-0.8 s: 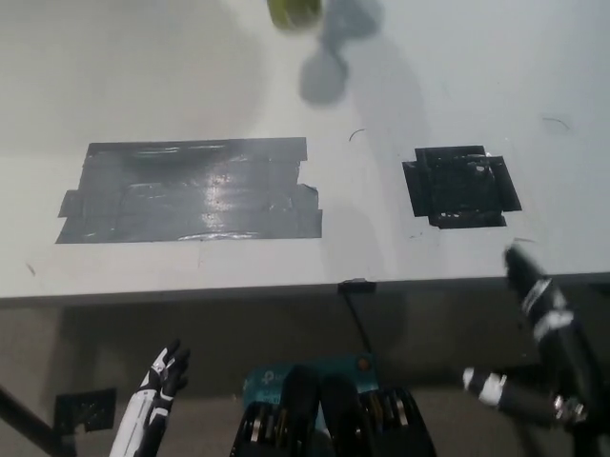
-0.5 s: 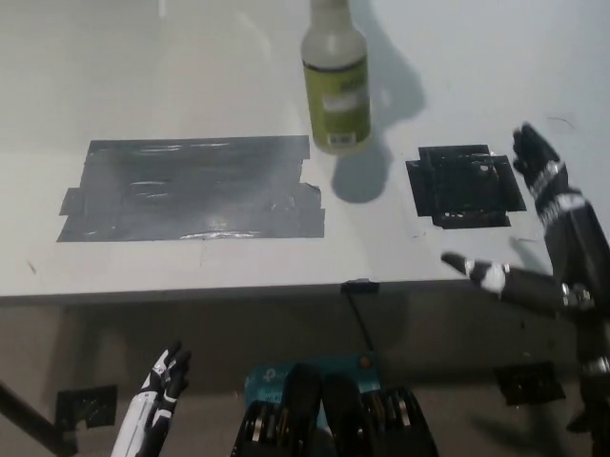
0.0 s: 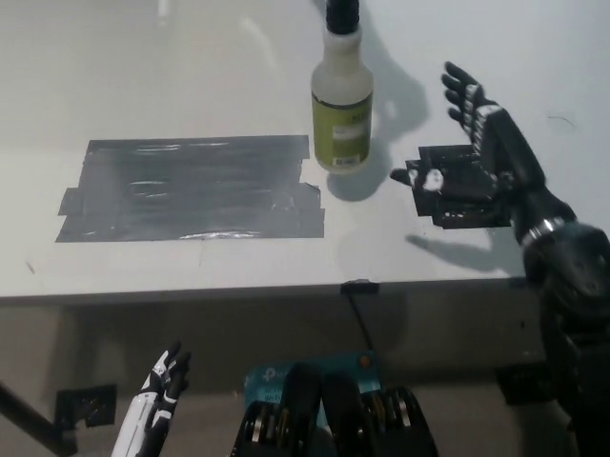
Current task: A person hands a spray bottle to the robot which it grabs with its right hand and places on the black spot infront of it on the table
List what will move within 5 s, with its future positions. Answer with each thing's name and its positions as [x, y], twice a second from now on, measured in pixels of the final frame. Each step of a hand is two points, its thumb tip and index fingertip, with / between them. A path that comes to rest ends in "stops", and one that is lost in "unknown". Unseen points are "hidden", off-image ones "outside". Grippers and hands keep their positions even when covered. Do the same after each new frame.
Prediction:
spray bottle with green label: [342, 88] [343, 89] [340, 90] [329, 92] [396, 77] [463, 78] [500, 102] [493, 120] [490, 128] stops
left robot hand: [189, 353]/[179, 343] [189, 351]/[179, 340] [189, 349]/[179, 338] [190, 348]/[180, 337] [188, 343]/[178, 332] [186, 340]/[176, 329] [183, 340]/[173, 329] stops
right robot hand: [391, 174]/[446, 64] [341, 151]/[393, 60] [299, 131]/[347, 61] [290, 121]/[330, 84] [353, 95]/[401, 68] [418, 89]/[470, 69] [455, 113]/[506, 96] [448, 146]/[500, 116] [461, 178]/[513, 113] [525, 180]/[575, 98] [535, 262]/[583, 177]

